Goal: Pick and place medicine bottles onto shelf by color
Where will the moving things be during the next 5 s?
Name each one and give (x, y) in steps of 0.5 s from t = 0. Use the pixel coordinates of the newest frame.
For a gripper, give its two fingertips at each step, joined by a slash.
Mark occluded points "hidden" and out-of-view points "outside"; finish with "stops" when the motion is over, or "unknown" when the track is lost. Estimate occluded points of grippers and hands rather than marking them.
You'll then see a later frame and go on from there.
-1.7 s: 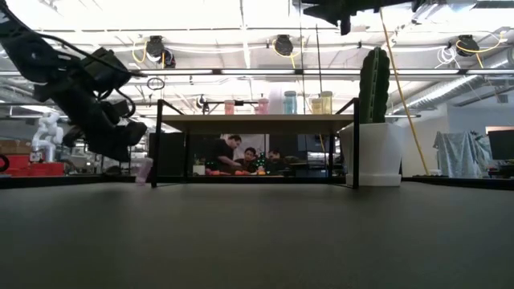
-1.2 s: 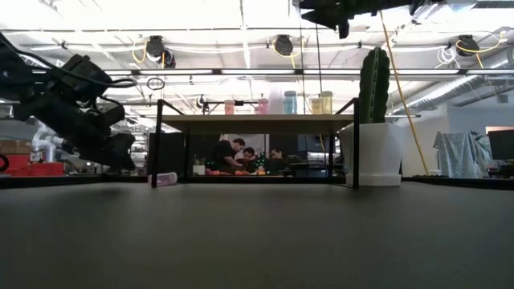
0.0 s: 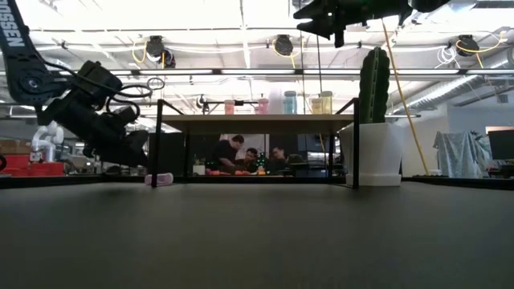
left gripper: (143, 166)/(149, 164) (145, 172)/(152, 169) (145, 179)/(151, 176) (143, 179)/(149, 174) (135, 165)/(145, 159) (128, 156)/(144, 150) (129, 165)/(153, 164) (131, 170)/(156, 173) (128, 177)/(156, 177) (134, 181)/(157, 175) (134, 182)/(158, 174)

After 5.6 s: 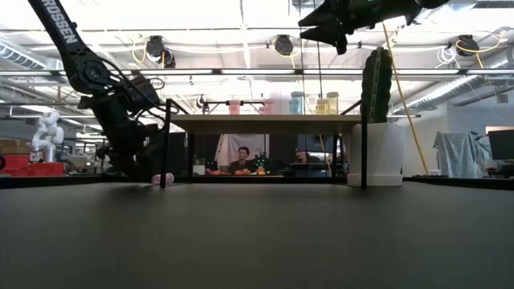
pink medicine bottle: (162, 179) (162, 179) (162, 179) (162, 179) (160, 179) (159, 179) (156, 179) (126, 173) (137, 122) (153, 1) hidden
left gripper: (149, 181)/(164, 177) (145, 169)/(161, 166) (153, 173)/(165, 169) (151, 177)/(164, 174) (146, 182)/(161, 181) (147, 184)/(157, 184) (143, 184)/(152, 185) (111, 176)/(121, 176) (120, 128)/(130, 120) (156, 8)/(147, 2) outside

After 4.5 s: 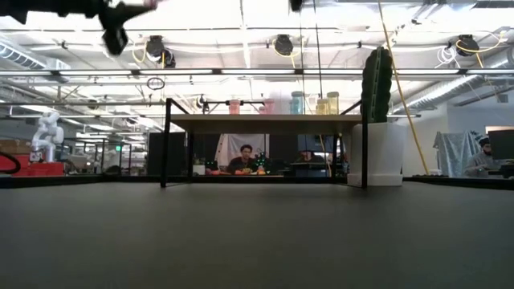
pink medicine bottle: (153, 1) hidden hidden hidden hidden hidden hidden hidden hidden (243, 52) (265, 96)
left gripper: (156, 8)/(147, 2) outside outside outside outside outside outside outside outside (179, 54)/(177, 13) (178, 58)/(177, 22)
right gripper: outside outside outside outside outside outside outside outside outside (241, 43)/(239, 39) (264, 87)/(259, 84)

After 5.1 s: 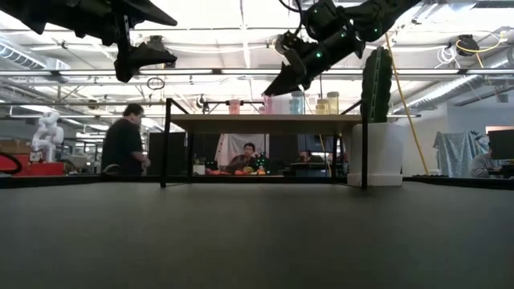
salmon medicine bottle with white cap: hidden hidden hidden hidden hidden hidden hidden hidden hidden (266, 120) (286, 148)
left gripper: (177, 59)/(177, 23) (177, 59)/(179, 24) (178, 57)/(179, 22) (166, 79)/(169, 47) outside outside outside outside outside (230, 90)/(239, 68) (227, 82)/(231, 61)
right gripper: (268, 96)/(263, 93) (270, 96)/(263, 93) (275, 98)/(263, 93) (278, 56)/(271, 48) (280, 41)/(275, 30) (279, 31)/(275, 18) (279, 31)/(278, 15) (284, 15)/(286, 1) (284, 1)/(287, 0) (256, 3)/(263, 0) (270, 33)/(272, 24)

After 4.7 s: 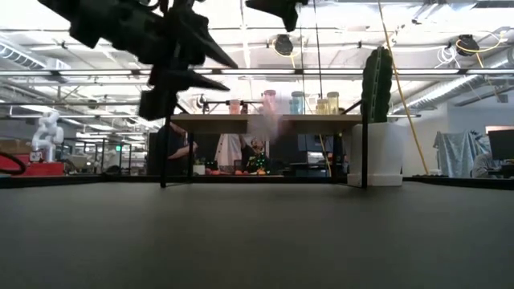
salmon medicine bottle with white cap: (266, 120) (300, 166) (320, 193) (320, 193) (320, 193) (327, 192) (326, 183) hidden hidden hidden hidden
left gripper: (230, 90)/(239, 68) (224, 76)/(225, 56) (221, 68)/(217, 48) (218, 62)/(212, 43) (210, 47)/(205, 27) outside outside outside outside outside outside
right gripper: (245, 4)/(254, 0) (287, 53)/(283, 40) (321, 94)/(304, 71) (339, 116)/(317, 97) (347, 124)/(336, 134) (325, 173)/(318, 182) (309, 179)/(303, 188) outside outside outside outside

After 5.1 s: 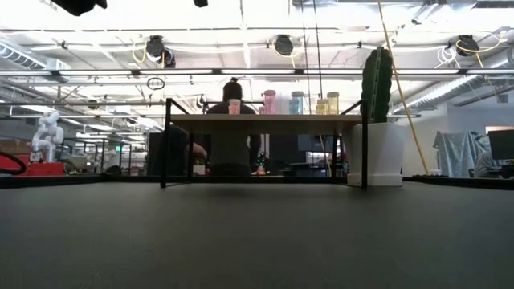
salmon medicine bottle with white cap: hidden hidden hidden hidden hidden (247, 15) (246, 18) (246, 25) (246, 27) (245, 30) (242, 52)
left gripper: outside outside outside outside outside (245, 37)/(251, 23) (244, 39)/(250, 27) (243, 46)/(249, 35) (242, 48)/(249, 37) (241, 51)/(248, 40) (222, 59)/(229, 48)
right gripper: outside outside outside outside outside outside (256, 10)/(243, 2) (255, 21)/(243, 8) (254, 22)/(241, 10) (253, 22)/(241, 13) (250, 44)/(239, 37)

